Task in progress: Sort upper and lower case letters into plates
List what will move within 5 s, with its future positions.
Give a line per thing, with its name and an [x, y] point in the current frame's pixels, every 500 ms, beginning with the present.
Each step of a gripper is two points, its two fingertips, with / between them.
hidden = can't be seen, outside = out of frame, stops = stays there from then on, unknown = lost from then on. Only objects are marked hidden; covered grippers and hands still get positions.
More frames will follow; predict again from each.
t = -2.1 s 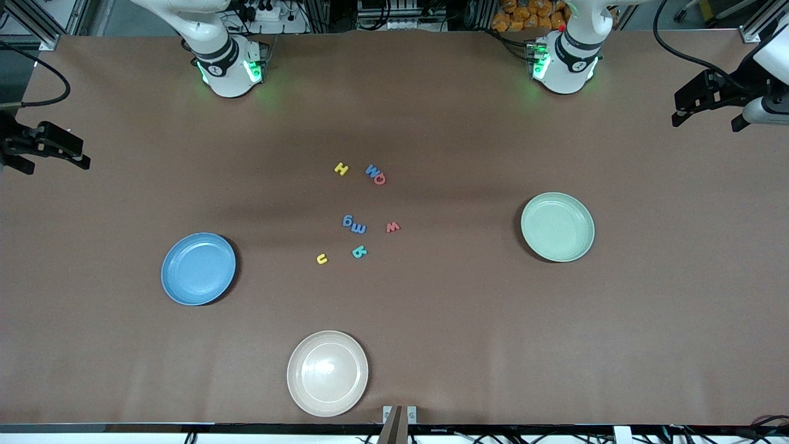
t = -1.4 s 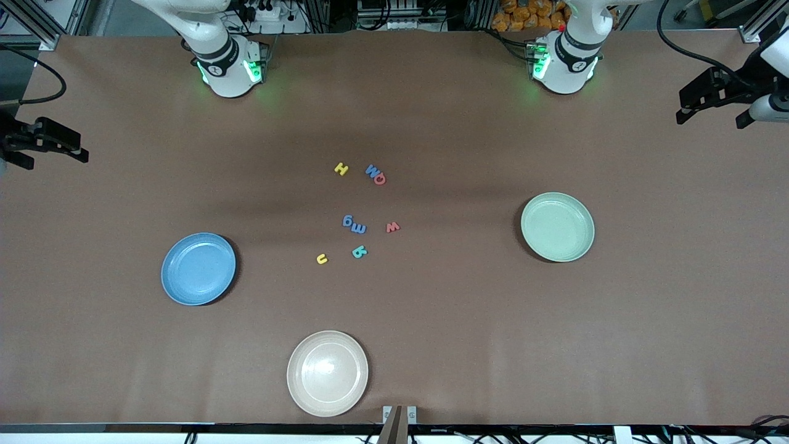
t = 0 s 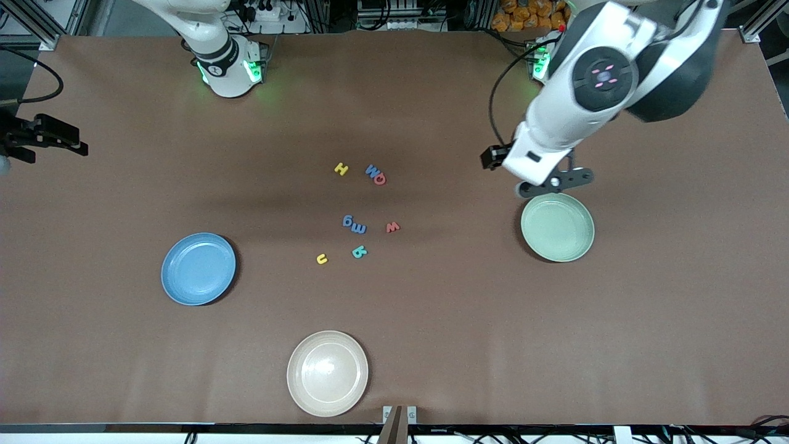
robot's left gripper: [490, 167]/[531, 156] [424, 171]/[457, 153] [396, 178]/[420, 154] [375, 192]/[395, 168] [370, 196]/[392, 175] [372, 192]/[391, 170] [372, 193]/[391, 171] [371, 191]/[389, 169] [370, 190]/[387, 168] [371, 189]/[383, 173] [372, 186]/[380, 176]

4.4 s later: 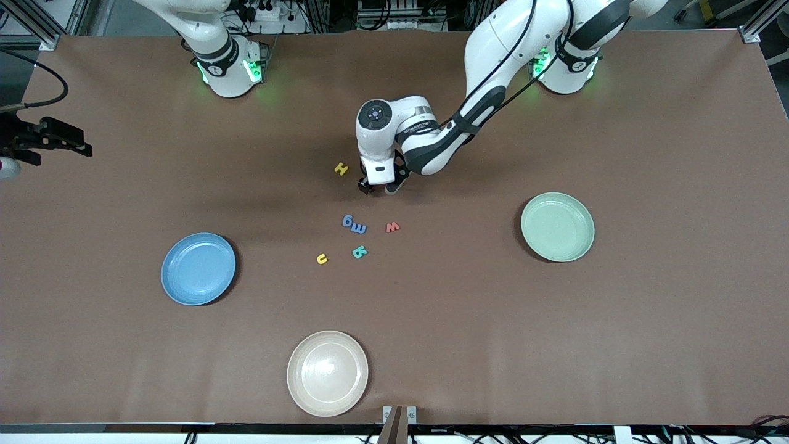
robot's left gripper: [371, 189]/[384, 172] [372, 186]/[380, 176] [377, 194]/[384, 184] [391, 208]/[399, 198] [423, 209]/[433, 201] [481, 210]/[494, 203] [552, 212]/[566, 209] [548, 212]/[562, 209] [530, 213]/[559, 205] [484, 211]/[512, 197] [462, 214]/[488, 198]
robot's right gripper: [44, 161]/[91, 152] [44, 161]/[91, 152] [44, 161]/[91, 152] [44, 161]/[91, 152] [44, 161]/[91, 152] [44, 161]/[91, 152] [62, 169]/[107, 159] [122, 193]/[163, 178] [215, 228]/[248, 209] [267, 257]/[296, 235] [302, 265]/[327, 241]

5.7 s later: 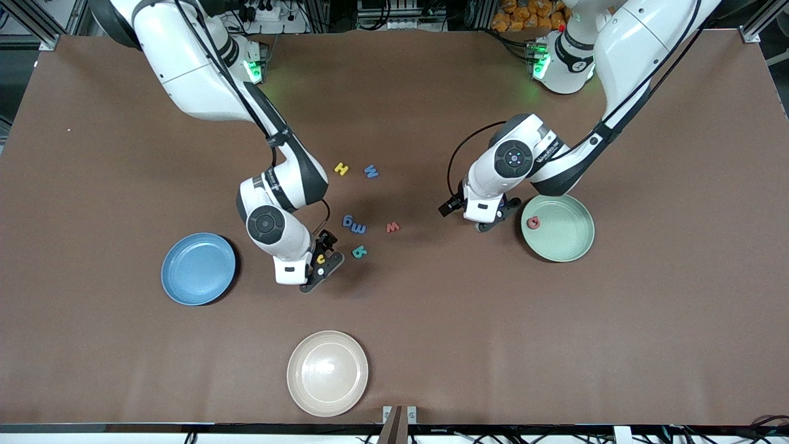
yellow letter u: [322, 259] [322, 259] [323, 259] [300, 268] [273, 278] [222, 290] [195, 288] hidden hidden hidden hidden
robot's left gripper: [446, 211]/[471, 193] [441, 211]/[465, 192] [438, 213]/[462, 194] [438, 214]/[462, 195] [415, 206]/[437, 185] [376, 178]/[400, 160] [362, 182]/[385, 165] [359, 181]/[383, 165] [362, 179]/[379, 167] [365, 177]/[374, 171] [391, 192]/[400, 185]
robot's right gripper: [306, 272]/[330, 249] [311, 267]/[336, 247] [309, 268]/[333, 248] [318, 263]/[326, 257] [292, 280]/[300, 274] [227, 283]/[236, 277] [181, 283]/[196, 273] [176, 289]/[206, 267] stops

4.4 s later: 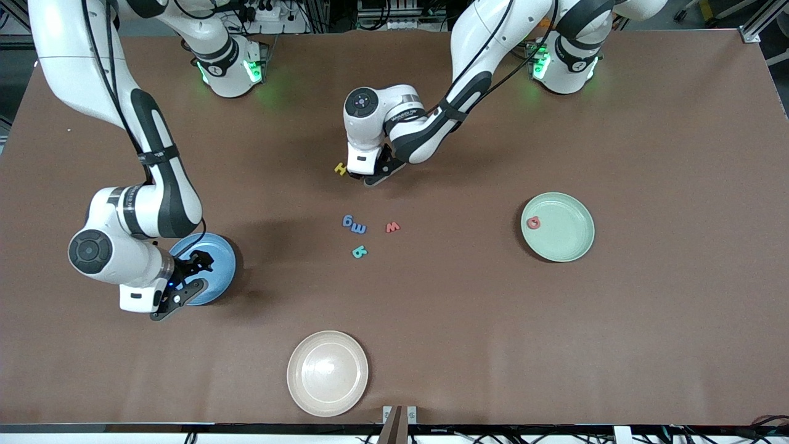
robot's left gripper: [365, 177]/[374, 171] [382, 188]/[391, 181] [421, 204]/[431, 198] [492, 210]/[504, 205] [545, 206]/[558, 204] [549, 207]/[564, 206] [534, 206]/[567, 202] [499, 204]/[529, 192] stops
robot's right gripper: [179, 291]/[208, 269] [175, 293]/[205, 271] [178, 293]/[208, 271] [183, 294]/[213, 271] [186, 294]/[215, 270] [195, 290]/[225, 267] [264, 268]/[293, 248] [313, 249]/[342, 230] [330, 229]/[357, 212] [328, 221]/[357, 211] [331, 220]/[361, 212]

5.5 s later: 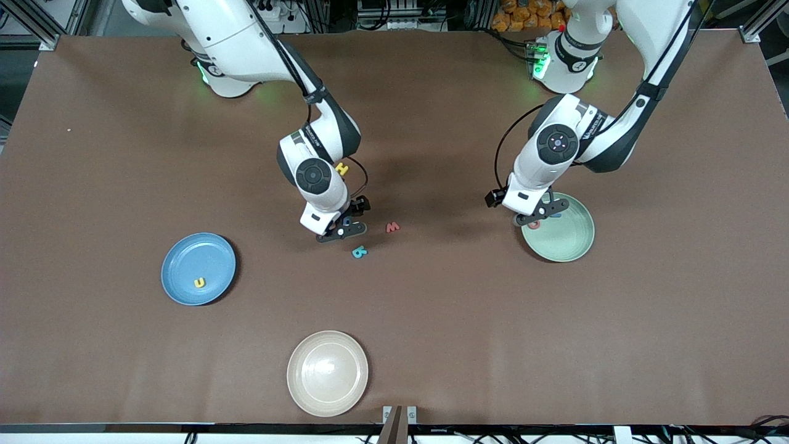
blue letter g: [348, 221] hidden hidden hidden hidden hidden [196, 273] stops
robot's left gripper: [495, 205]/[526, 193] [495, 205]/[525, 193] [495, 205]/[525, 193] [494, 205]/[525, 193] [466, 203]/[495, 189] [403, 183]/[430, 165] [358, 175]/[380, 154] [338, 172]/[355, 150] [335, 178]/[351, 156] stops
robot's right gripper: [330, 219]/[360, 212] [331, 221]/[360, 213] [335, 223]/[356, 217] [342, 224]/[351, 222] [303, 242]/[312, 240] [221, 259]/[231, 255] [175, 264]/[192, 257] [165, 268]/[199, 252] stops

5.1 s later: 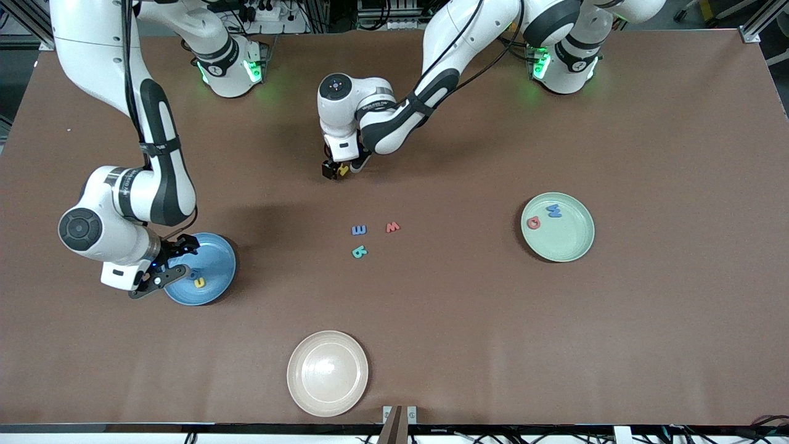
yellow letter H: [341, 169] [341, 169] [341, 169] [342, 170] [346, 178] hidden hidden hidden hidden hidden [566, 221]
robot's left gripper: [333, 177]/[348, 155] [334, 173]/[342, 160] [334, 172]/[341, 163] [335, 173]/[341, 164] [340, 180]/[346, 171] [347, 182]/[354, 172] [389, 196]/[396, 186] [470, 203]/[481, 195] [545, 205]/[557, 199] [563, 212]/[575, 208] [560, 214]/[583, 208]
robot's right gripper: [161, 268]/[193, 252] [161, 268]/[193, 252] [161, 269]/[194, 252] [166, 274]/[199, 256] [173, 276]/[205, 257] [195, 274]/[226, 256] [212, 272]/[243, 254] [267, 258]/[297, 239] [327, 249]/[348, 221] [369, 248]/[376, 217] [399, 248]/[397, 217]

